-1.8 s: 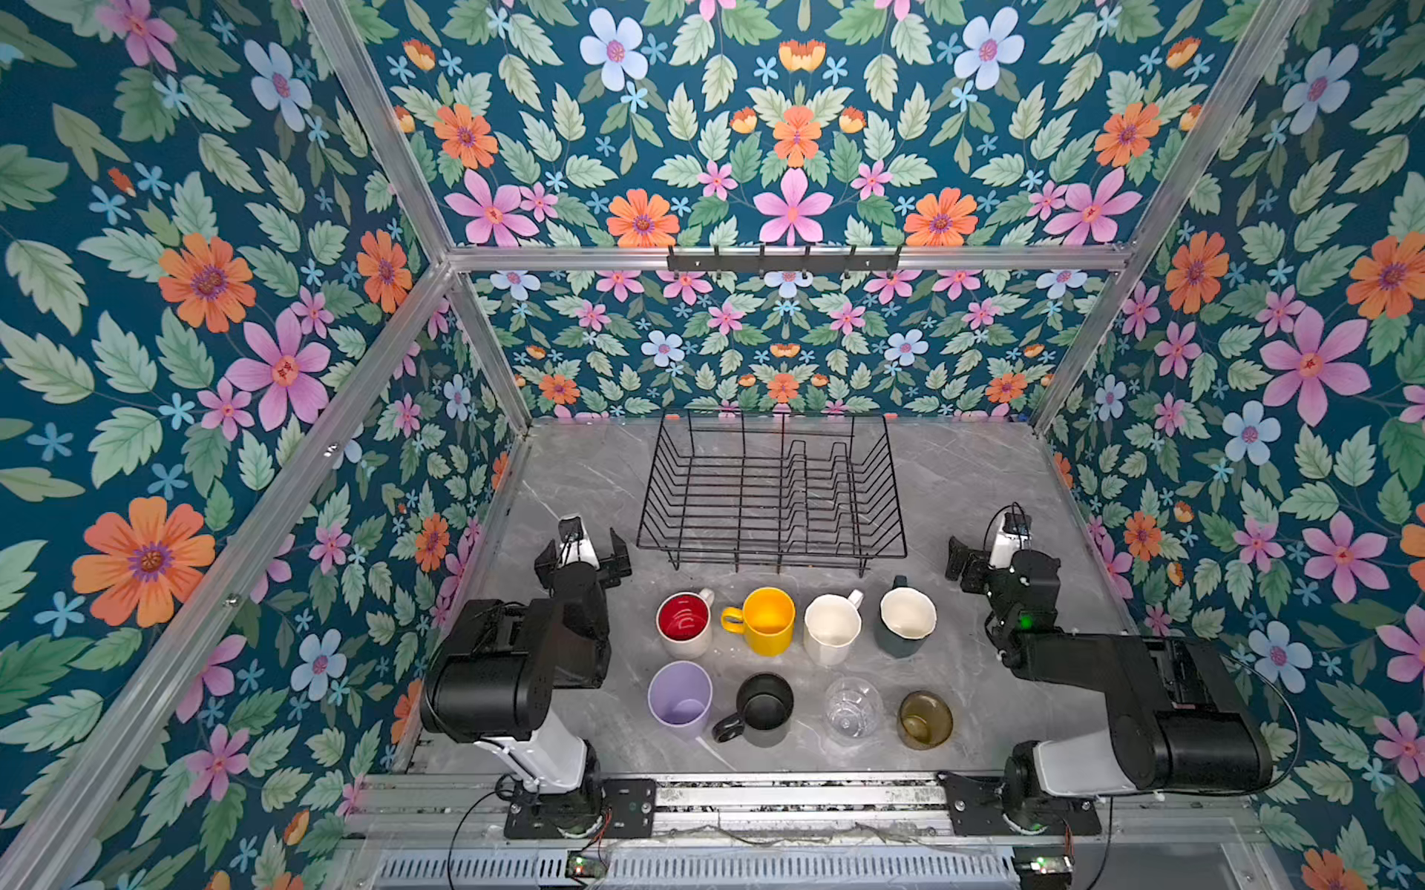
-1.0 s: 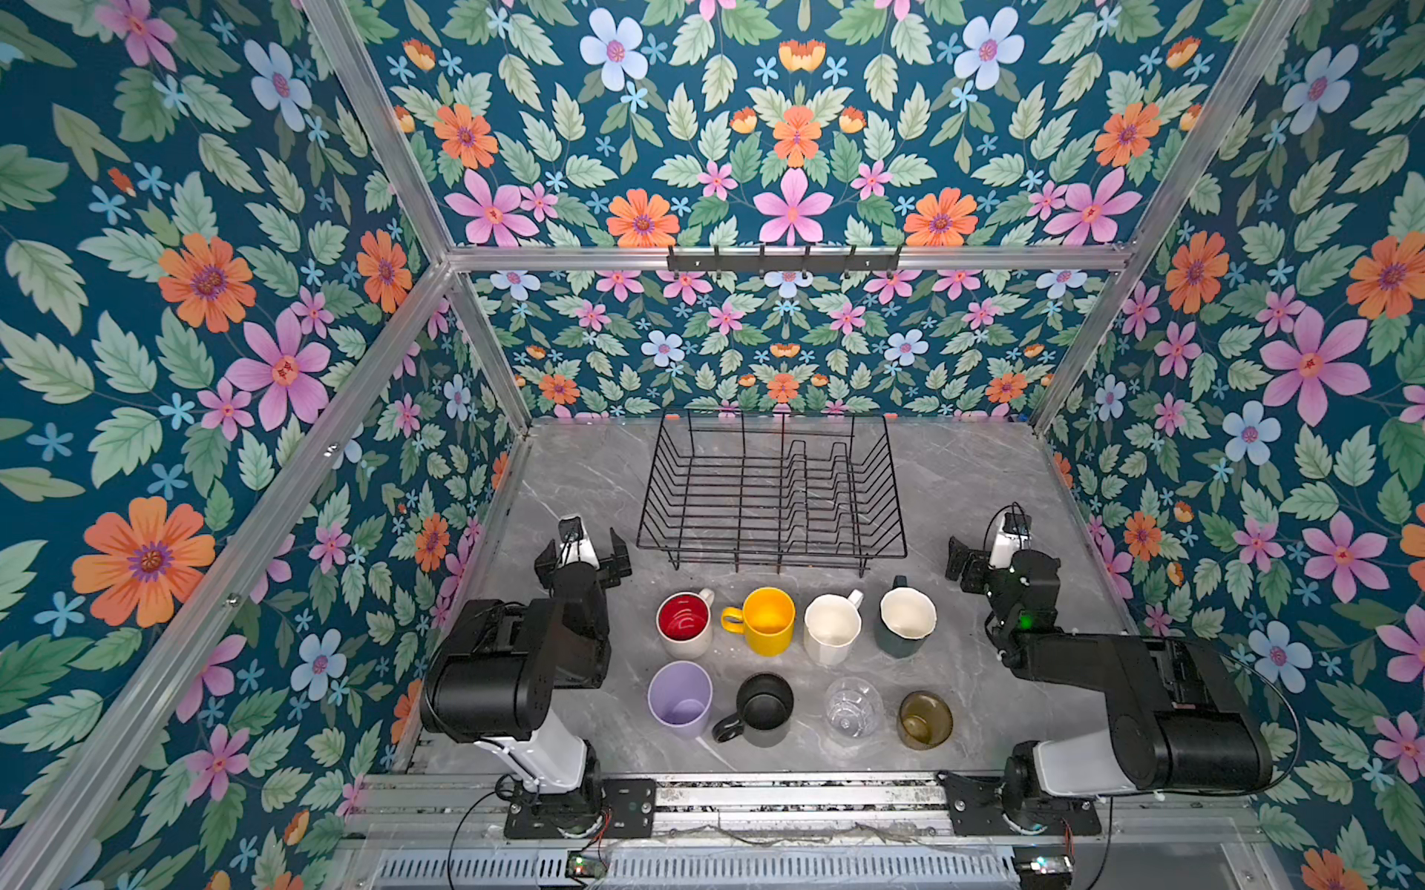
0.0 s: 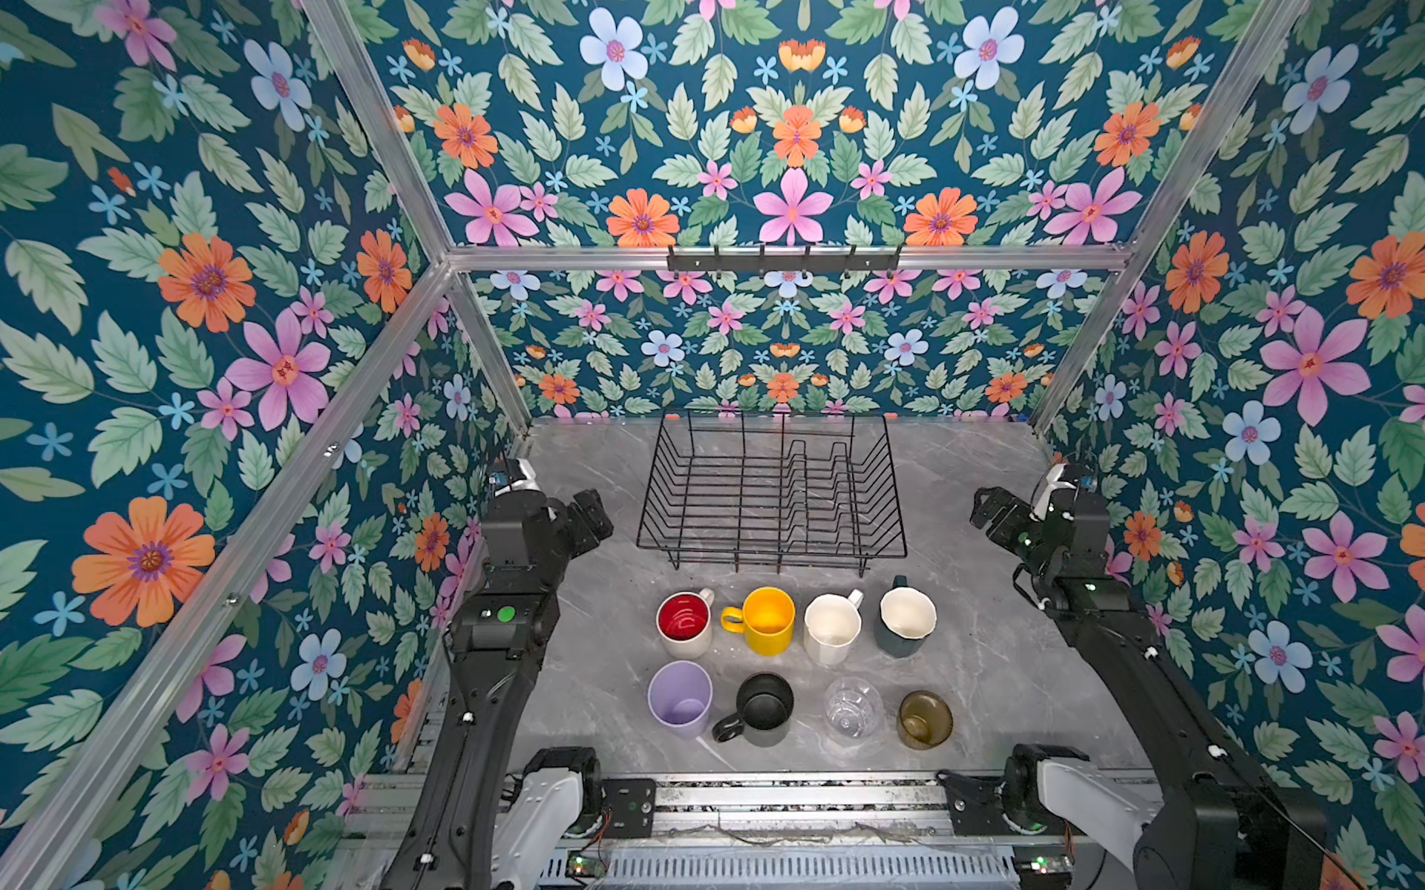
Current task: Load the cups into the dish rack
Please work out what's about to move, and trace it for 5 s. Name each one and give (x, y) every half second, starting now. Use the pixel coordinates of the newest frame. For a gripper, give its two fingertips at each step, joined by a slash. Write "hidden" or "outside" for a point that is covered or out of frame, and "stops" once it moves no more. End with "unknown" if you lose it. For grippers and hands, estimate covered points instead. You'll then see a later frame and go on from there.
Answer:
purple plastic cup: (681, 699) (681, 699) (681, 699) (682, 698) (682, 685) (683, 645) (706, 585) (750, 541) (764, 530) stops
robot's left gripper: (544, 519)/(595, 495) (604, 639)/(644, 619) (641, 682)/(677, 672) (651, 690)/(674, 686) (656, 690)/(658, 689) (645, 650)/(648, 650) (673, 590)/(675, 589) (716, 544)/(717, 543) (725, 519)/(726, 518) (739, 526)/(740, 525) (739, 532)/(740, 531)
robot's right gripper: (979, 493)/(1025, 522) (937, 499)/(981, 520) (935, 503)/(980, 524) (935, 507)/(980, 527) (936, 509)/(981, 529) (934, 505)/(979, 525) (883, 478)/(916, 491) (856, 482)/(866, 491) (853, 486)/(859, 492) (812, 488)/(813, 490) (795, 519)/(794, 518)

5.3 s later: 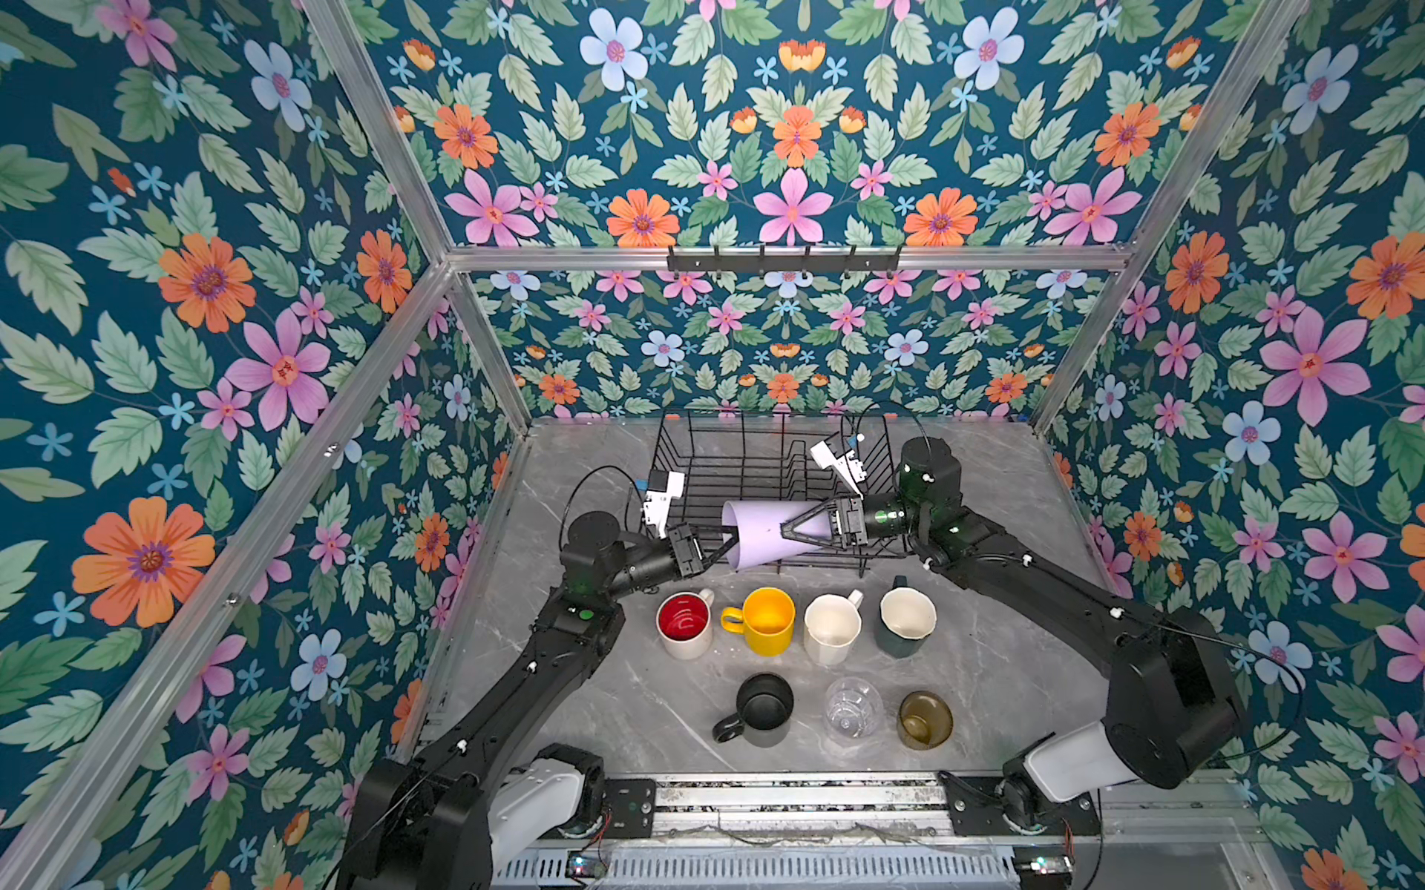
purple plastic cup: (775, 532) (774, 524) (773, 517) (773, 510) (816, 469) (849, 452) (855, 441) (852, 442) (847, 449) (842, 451) (837, 456)
robot's left gripper: (739, 530)/(740, 530) (739, 530)/(739, 530) (740, 527)/(740, 527) (725, 528)/(738, 522) (666, 521)/(702, 510) (581, 549)/(637, 534) (551, 581)/(612, 562) (541, 596)/(602, 573) stops
robot's right gripper: (783, 529)/(781, 526) (773, 532)/(770, 530) (773, 531)/(769, 529) (777, 510)/(777, 511) (825, 469)/(848, 471) (855, 456)/(890, 451) (855, 442)/(890, 433) (845, 446)/(878, 437) (836, 457)/(866, 446) (833, 461)/(862, 450) (824, 472)/(861, 458)

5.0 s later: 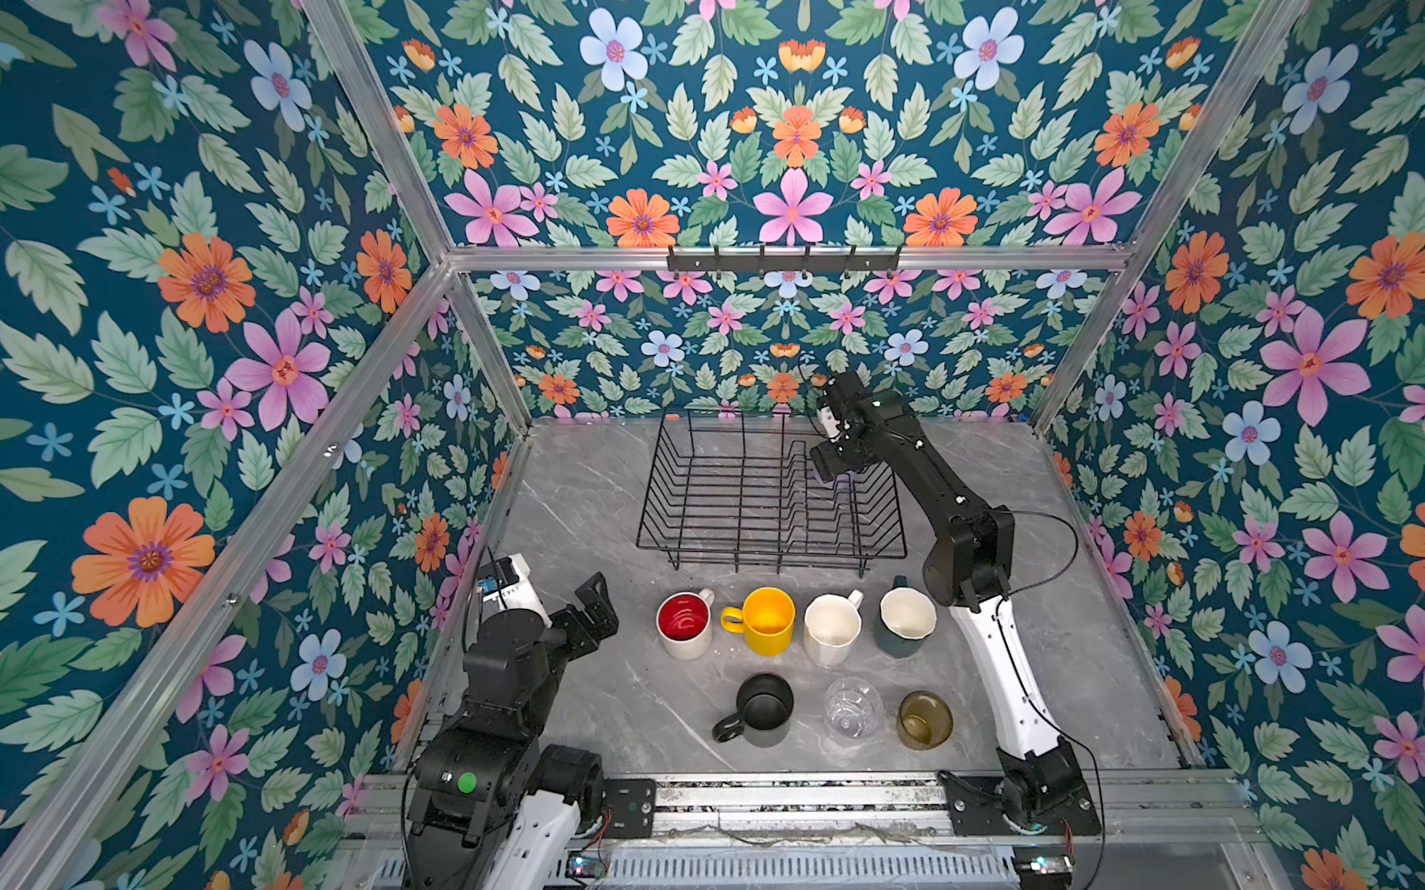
robot's left gripper: (543, 602)/(603, 578) (546, 605)/(606, 579) (555, 608)/(612, 580) (598, 630)/(643, 608) (628, 648)/(662, 630) (636, 644)/(667, 629) (649, 642)/(678, 629) (654, 640)/(679, 630) (660, 638)/(675, 631) (658, 644)/(663, 642) (649, 640)/(652, 638)
robot's right gripper: (824, 472)/(861, 458) (823, 466)/(866, 450) (828, 450)/(874, 438) (837, 465)/(888, 458) (831, 466)/(880, 461) (831, 473)/(880, 467) stops

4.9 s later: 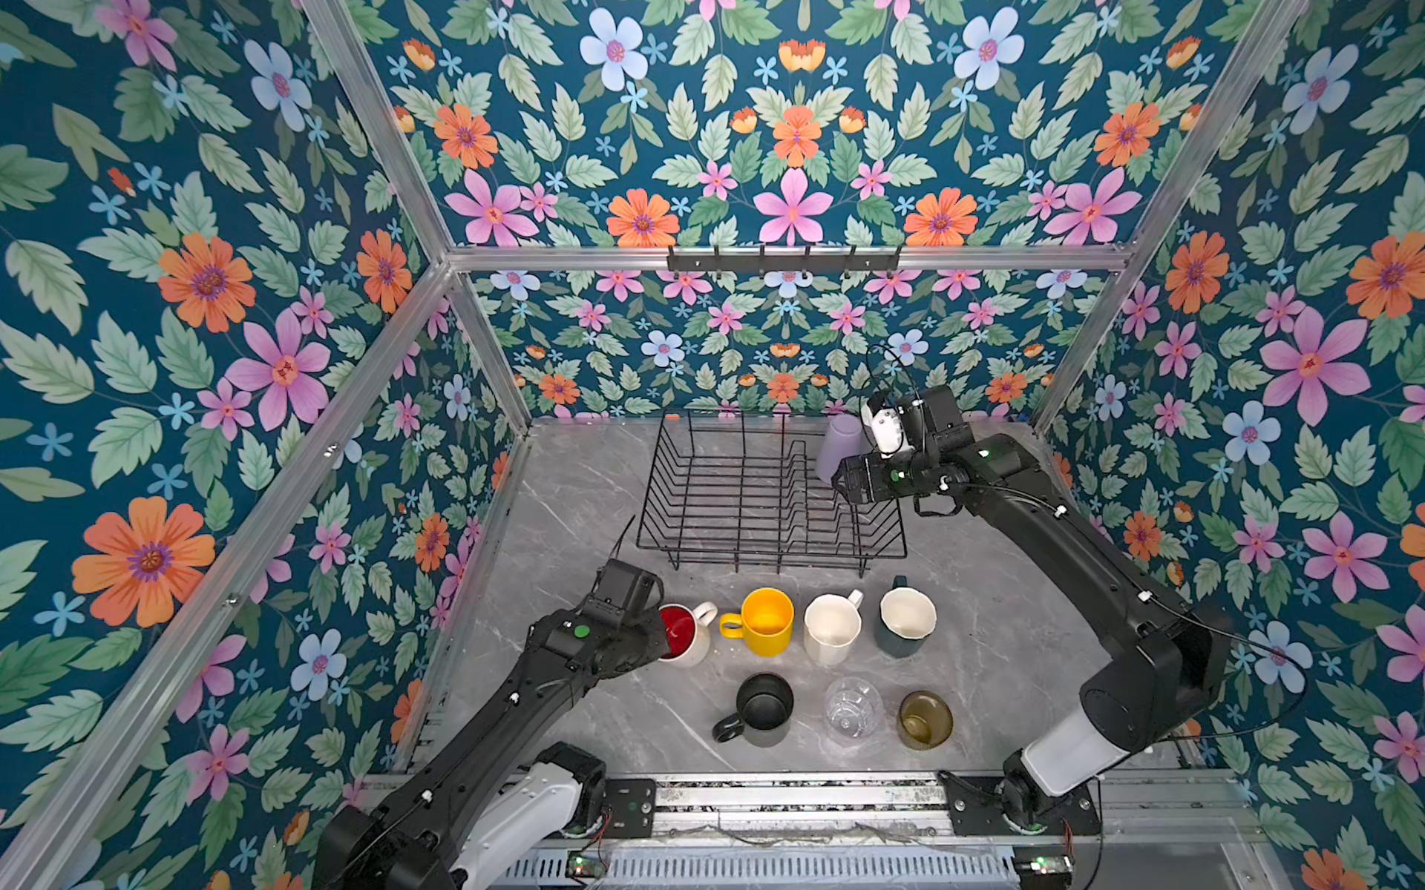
white mug with red interior: (681, 634) (663, 592) (699, 552) (726, 531) stops
robot's left gripper: (650, 643)/(654, 642) (636, 601)/(639, 600) (674, 557)/(677, 556) (704, 537)/(705, 535) (716, 537)/(717, 536) stops
robot's right gripper: (835, 482)/(884, 474) (830, 480)/(877, 473) (826, 489)/(867, 483) (821, 492)/(848, 481) (804, 507)/(810, 478) (770, 514)/(772, 478) (741, 531)/(738, 494) (722, 543)/(718, 507) stops

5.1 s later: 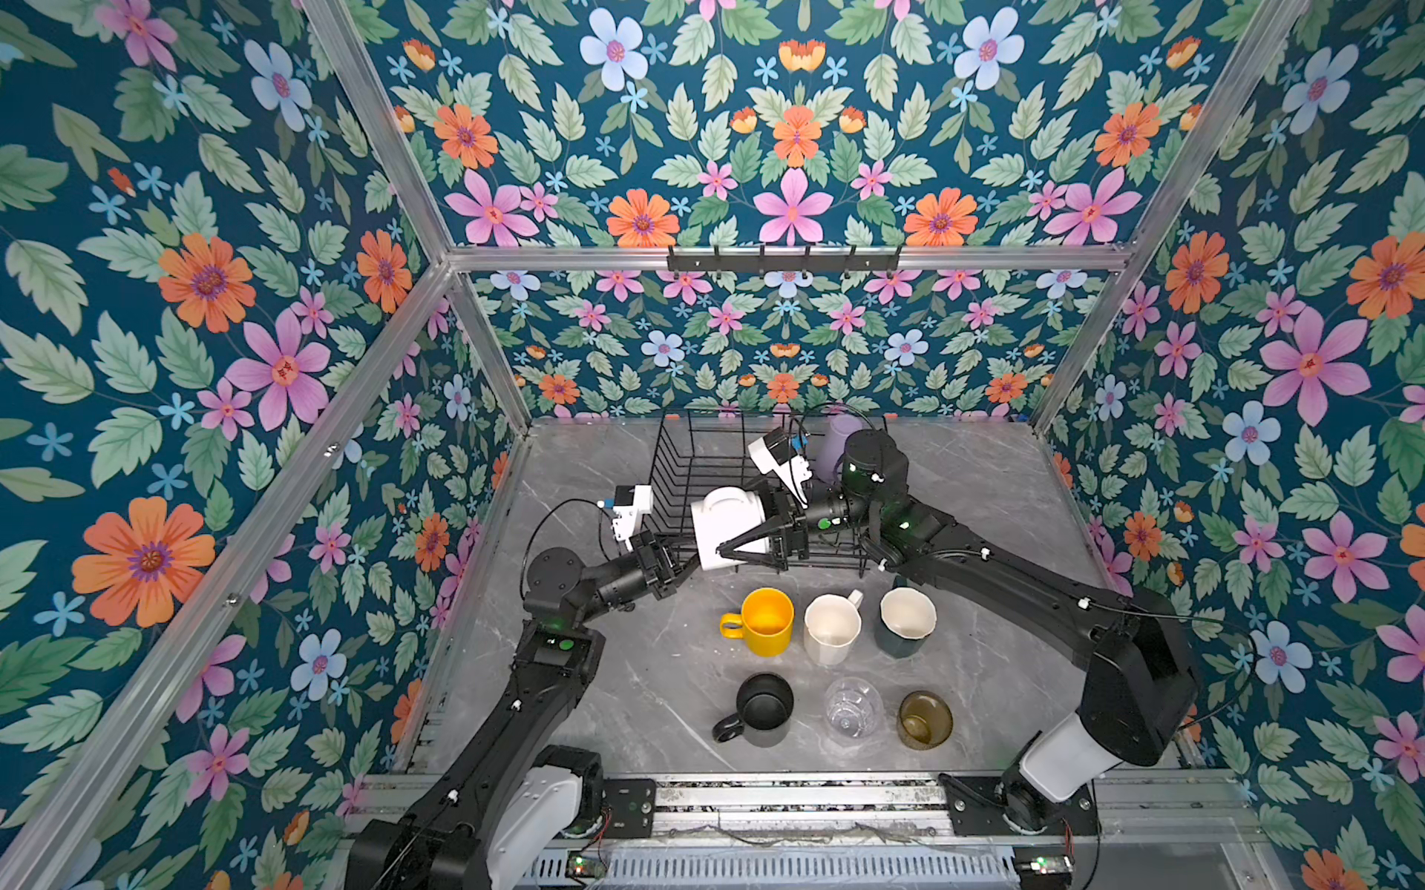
white mug with red interior: (728, 530) (733, 520) (748, 498) (787, 466) (797, 452) (797, 445) (799, 446) (798, 455) stops
robot's left gripper: (716, 535)/(716, 534) (715, 534)/(715, 533) (714, 541)/(715, 527) (656, 532)/(688, 514) (569, 556)/(615, 532) (551, 570)/(600, 542) stops
robot's right gripper: (721, 545)/(716, 510) (720, 542)/(716, 507) (739, 512)/(744, 484) (775, 474)/(806, 457) (781, 459)/(822, 445) (777, 451)/(817, 436) (782, 457)/(820, 441) (782, 466)/(817, 447) stops

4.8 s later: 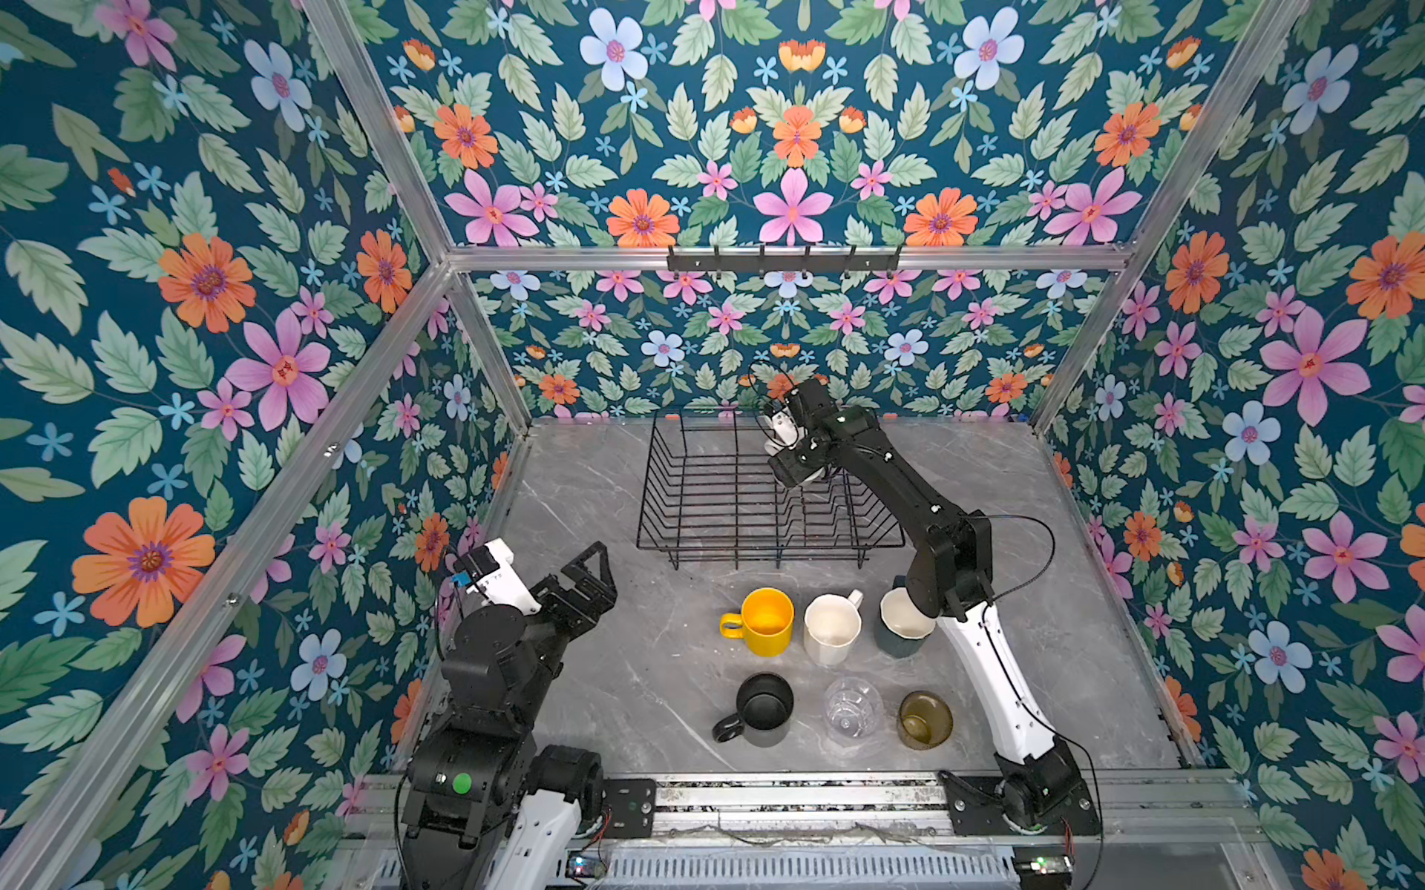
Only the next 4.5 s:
white mug with red interior: (795, 458) (795, 460) (795, 461) (791, 463) (788, 465) (788, 463) (790, 461) (786, 474) (784, 483) (781, 487)
robot's right gripper: (779, 475)/(811, 452) (781, 477)/(809, 451) (781, 478)/(808, 451) (776, 482)/(805, 452) (777, 482)/(804, 454) (778, 480)/(806, 451) (780, 477)/(808, 448) (776, 493)/(803, 464) stops

